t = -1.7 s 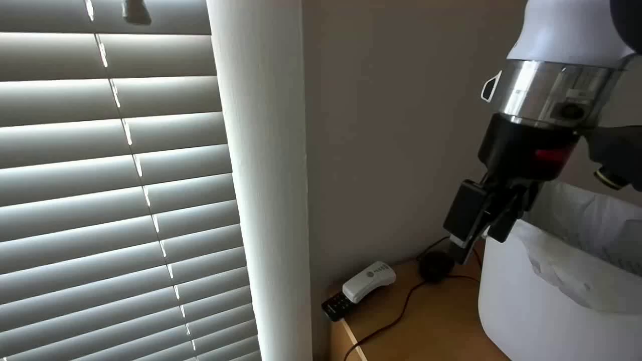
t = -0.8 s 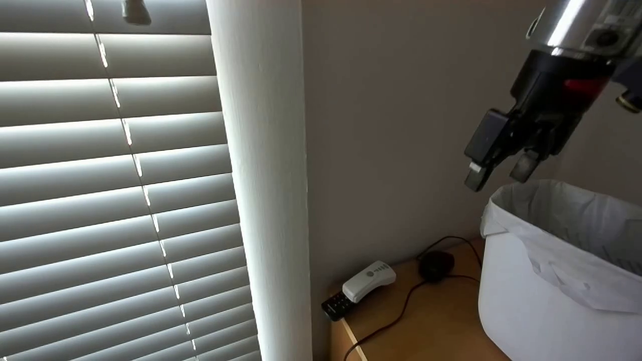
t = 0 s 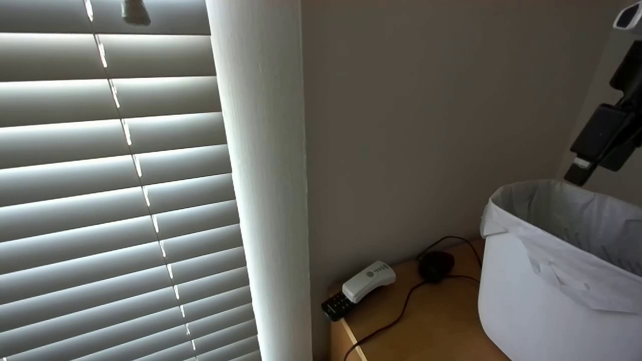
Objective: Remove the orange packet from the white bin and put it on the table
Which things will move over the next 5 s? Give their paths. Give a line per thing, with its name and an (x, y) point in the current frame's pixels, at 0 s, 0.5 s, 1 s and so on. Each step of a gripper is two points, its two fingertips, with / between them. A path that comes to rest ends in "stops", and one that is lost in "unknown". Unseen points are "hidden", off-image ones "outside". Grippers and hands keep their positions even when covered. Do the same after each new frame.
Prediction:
gripper: (605, 168)/(573, 181) (608, 176)/(579, 191) (611, 208)/(588, 226) (606, 245)/(592, 264) (592, 256)/(581, 277) (589, 258)/(578, 279) (571, 269)/(560, 291) (551, 274)/(542, 289) (545, 284)/(544, 286) (549, 275)/(548, 275) (558, 237)/(558, 237)

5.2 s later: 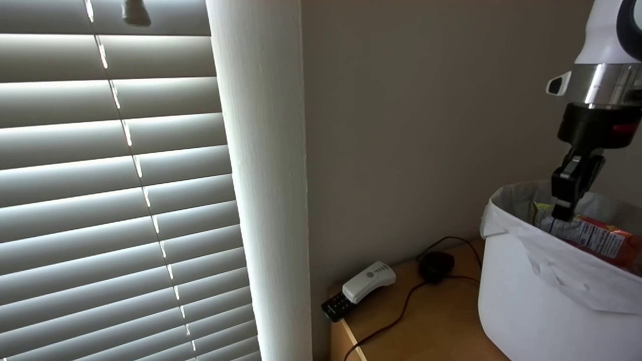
orange snack packet: (587, 244) (587, 235) (586, 226) (592, 204) (618, 159) (638, 130) hidden hidden hidden hidden hidden
gripper: (560, 218)/(560, 218) (568, 195)/(568, 195) (555, 209)/(554, 209) (565, 182)/(564, 182) (605, 130)/(605, 131) outside outside outside outside outside outside

